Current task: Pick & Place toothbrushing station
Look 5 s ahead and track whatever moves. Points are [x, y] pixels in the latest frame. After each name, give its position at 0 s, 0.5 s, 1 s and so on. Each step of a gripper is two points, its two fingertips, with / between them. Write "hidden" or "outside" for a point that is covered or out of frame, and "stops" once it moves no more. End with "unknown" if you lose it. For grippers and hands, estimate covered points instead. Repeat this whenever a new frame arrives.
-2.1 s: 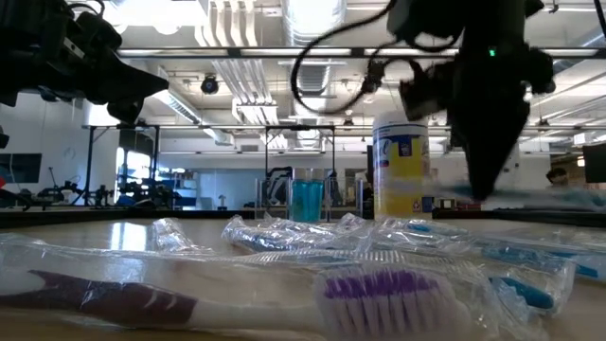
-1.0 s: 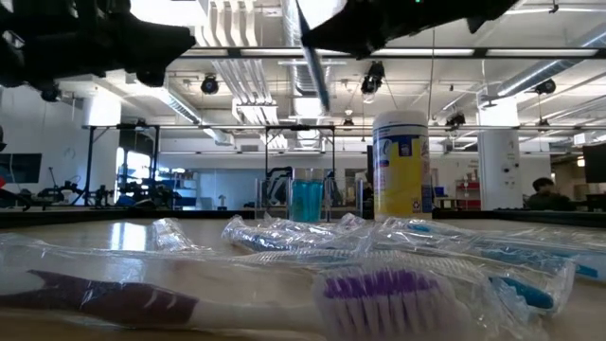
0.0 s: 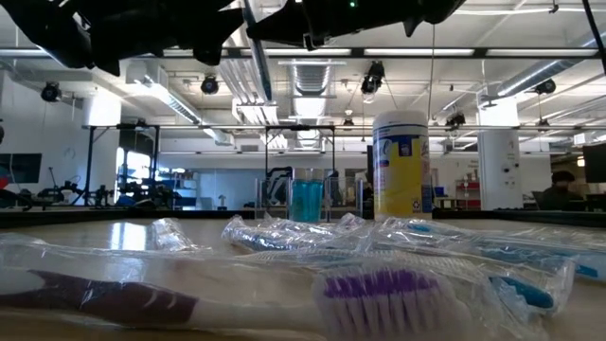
wrapped blue toothbrush: [256, 40] [250, 36] [244, 33] [231, 50] [262, 114] [276, 150] [278, 167] [273, 175] [269, 180] stops
robot's left gripper: [248, 9]/outside [258, 6]/outside outside [235, 30]/[235, 30] [270, 99]/[270, 98] [281, 139]/[282, 138] [282, 155]/[284, 153] [273, 141]/[279, 130] [242, 81]/[241, 64] [196, 35]/[189, 25] [182, 30]/[182, 30]
robot's right gripper: [248, 31]/[249, 31] [247, 31]/[247, 31] [262, 28]/[265, 34] [359, 32]/[356, 38] [395, 94]/[395, 94] [397, 94]/[397, 94] [397, 93]/[397, 93] [398, 95]/[398, 96] [405, 123]/[405, 123] [443, 158]/[443, 159] [452, 209]/[461, 223]

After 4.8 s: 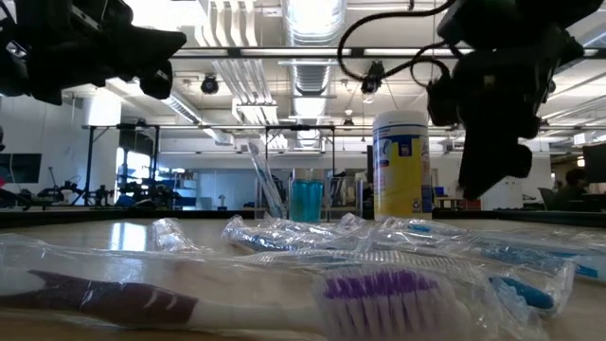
wrapped blue toothbrush: [494, 233] [494, 233] [490, 222] [408, 140] [331, 69] [295, 46] [281, 44] [274, 42] [260, 50] [237, 75] [238, 103]
robot's left gripper: [183, 32]/[182, 32] [182, 29]/[182, 29] [183, 30]/[180, 28] [193, 46]/[190, 44] [236, 47]/[221, 31] [281, 53]/[271, 36] [291, 43]/[281, 25] [282, 33]/[281, 31] [277, 26]/[275, 24] [238, 38]/[238, 37] [245, 85]/[245, 85]
robot's right gripper: [462, 188]/[466, 201] [449, 246]/[458, 251] [447, 228]/[448, 228] [381, 106]/[381, 106] [319, 38]/[319, 38] [293, 14]/[293, 14] [275, 23]/[275, 23] [275, 19]/[275, 19] [284, 18]/[286, 21] [334, 21]/[335, 29] [372, 91]/[372, 91]

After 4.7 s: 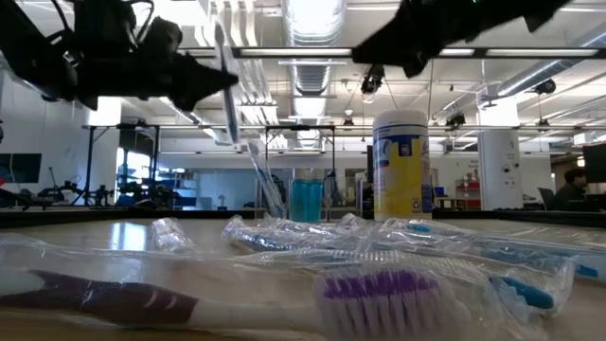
wrapped blue toothbrush: [227, 85] [246, 115] [264, 145] [272, 160] [272, 165] [273, 170] stops
robot's left gripper: [237, 76]/[237, 75] [259, 106]/[260, 106] [277, 141]/[278, 140] [279, 152]/[280, 152] [279, 160]/[281, 159] [278, 165]/[282, 162] [275, 163]/[286, 155] [243, 104]/[253, 95] [192, 70]/[196, 64] [183, 48]/[183, 48] [173, 34]/[171, 32]
robot's right gripper: [353, 57]/[353, 61] [381, 106]/[381, 106] [382, 102]/[382, 102] [382, 102]/[382, 102] [382, 101]/[382, 101] [382, 101]/[382, 101] [382, 101]/[382, 101] [382, 102]/[382, 102] [382, 102]/[382, 102] [389, 104]/[389, 104] [435, 142]/[435, 144]

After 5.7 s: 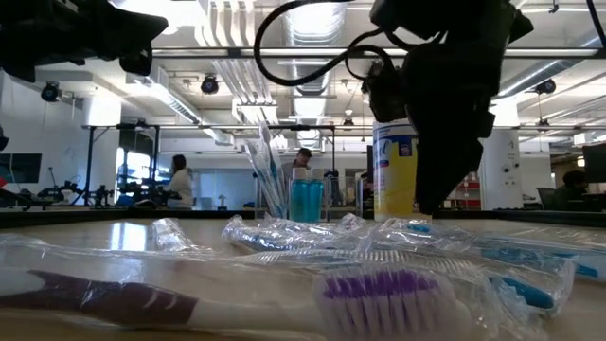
wrapped blue toothbrush: [488, 242] [492, 235] [488, 205] [392, 108] [335, 76] [335, 144] [337, 164] [337, 169] [343, 174] [353, 177] [353, 177]
robot's right gripper: [417, 204]/[422, 215] [427, 244]/[428, 249] [414, 196]/[414, 196] outside [327, 66]/[327, 66] [331, 114]/[332, 114] [332, 134]/[332, 134] [329, 128]/[338, 129] [328, 119]/[341, 120] [340, 38]/[342, 40] [431, 72]/[431, 73]

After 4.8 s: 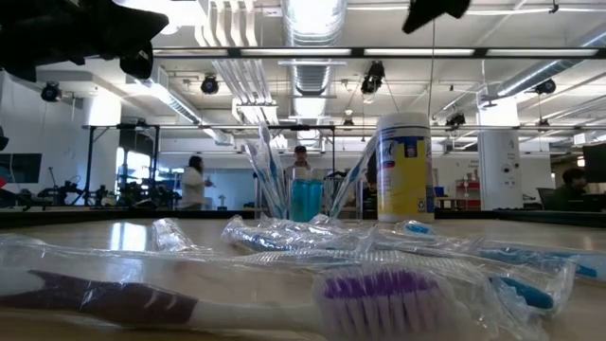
wrapped blue and white toothbrush: [530, 255] [530, 255] [530, 255] [530, 255] [534, 254] [542, 249] [437, 135] [331, 17] [331, 84] [335, 143] [336, 169]
robot's right gripper: [405, 36]/[405, 36] [448, 112]/[446, 119] [454, 184]/[451, 194] [488, 251]/[481, 254] [491, 285]/[489, 277] [489, 274]/[487, 271] [398, 128]/[398, 129] outside [327, 72]/[327, 73] [332, 121]/[333, 121] [338, 142]/[338, 142]

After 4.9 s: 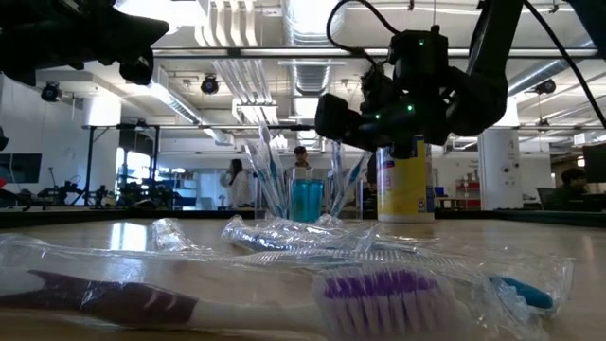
wrapped blue and white toothbrush: [339, 235] [339, 235] [339, 235] [339, 235] [339, 235] [339, 235] [339, 235] [339, 235] [339, 235] [320, 195] [290, 132]
wrapped white toothbrush with dark grip: [371, 235] [371, 235] [371, 235] [371, 235] [371, 235] [371, 235] [371, 235] [371, 235] [381, 235] [396, 230] [408, 226]
robot's left gripper: [173, 35]/[171, 34] [172, 35]/[172, 34] [172, 35]/[172, 34] [172, 35]/[172, 34] [172, 39]/[172, 38] [172, 51]/[171, 50] [172, 54]/[171, 52] stops
robot's right gripper: [336, 138]/[336, 138] [336, 139]/[343, 141] [331, 128]/[342, 132] [335, 25]/[336, 28] [371, 64]/[371, 64] [344, 111]/[344, 112] [291, 126]/[298, 133] [273, 201]/[289, 201] [291, 232]/[305, 229] [292, 234]/[296, 233] [246, 109]/[246, 110]

